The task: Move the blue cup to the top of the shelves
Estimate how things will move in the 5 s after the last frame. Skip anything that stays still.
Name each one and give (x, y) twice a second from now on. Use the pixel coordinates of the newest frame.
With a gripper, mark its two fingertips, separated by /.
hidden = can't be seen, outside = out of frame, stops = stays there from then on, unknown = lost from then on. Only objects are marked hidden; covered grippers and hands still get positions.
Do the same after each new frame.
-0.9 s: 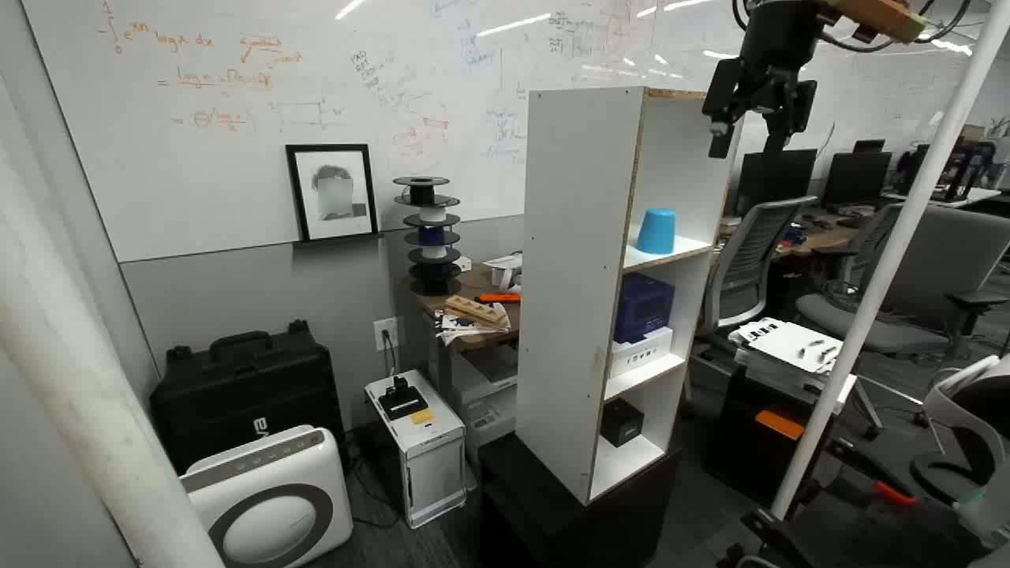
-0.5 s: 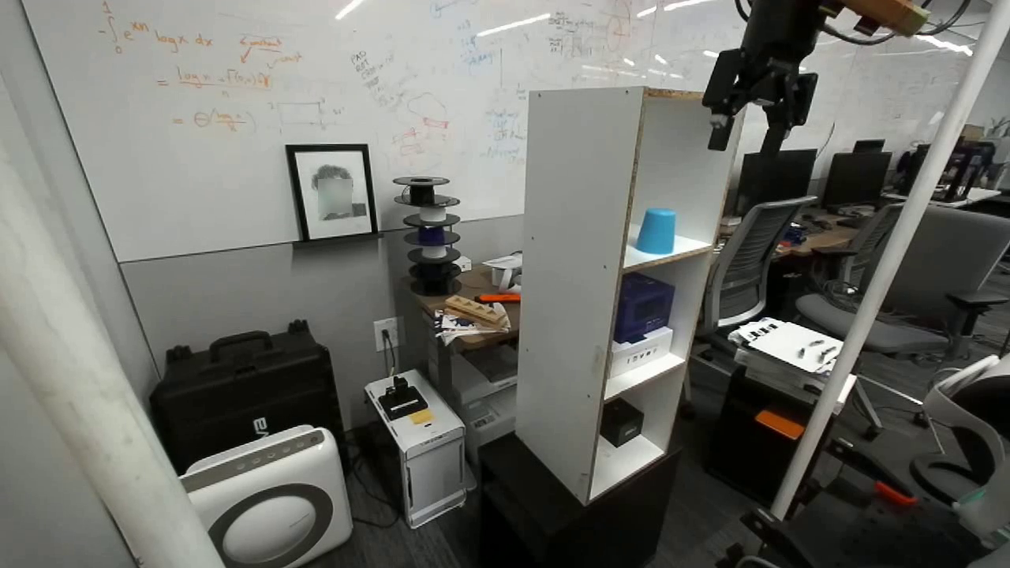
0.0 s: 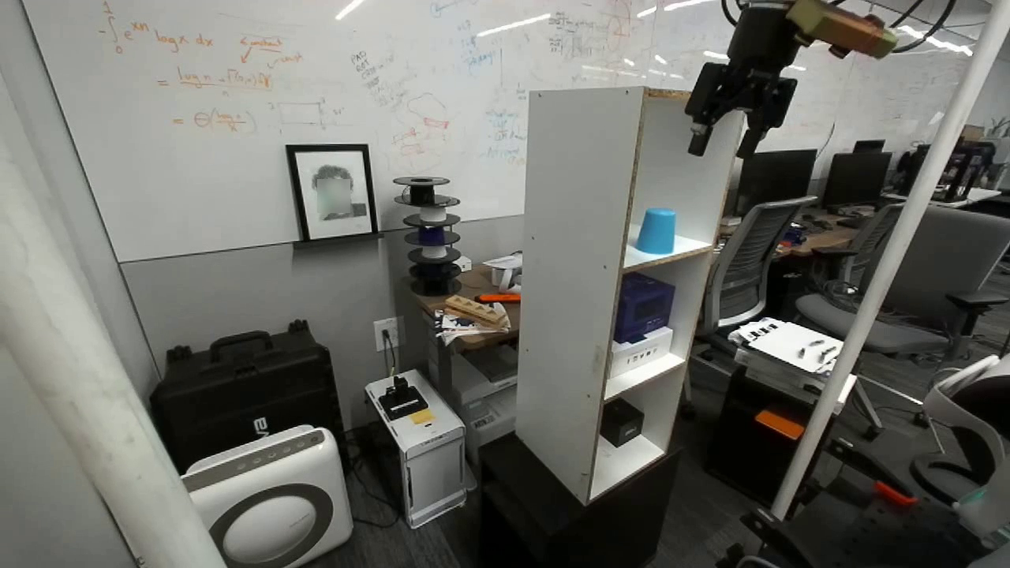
blue cup: (656, 232) (656, 232) (656, 232) (656, 232) (656, 232) (656, 232) (652, 234) (688, 215) (740, 131) (771, 23) (745, 26)
gripper: (741, 159)/(697, 156) (729, 204)/(689, 203) (746, 226)/(717, 227) (732, 227)/(702, 227) (698, 222)/(668, 221) (679, 226)/(650, 227) (669, 231)/(647, 231) (709, 217)/(683, 216) (765, 129)/(733, 124) (804, 12)/outside (764, 32)/(733, 16)

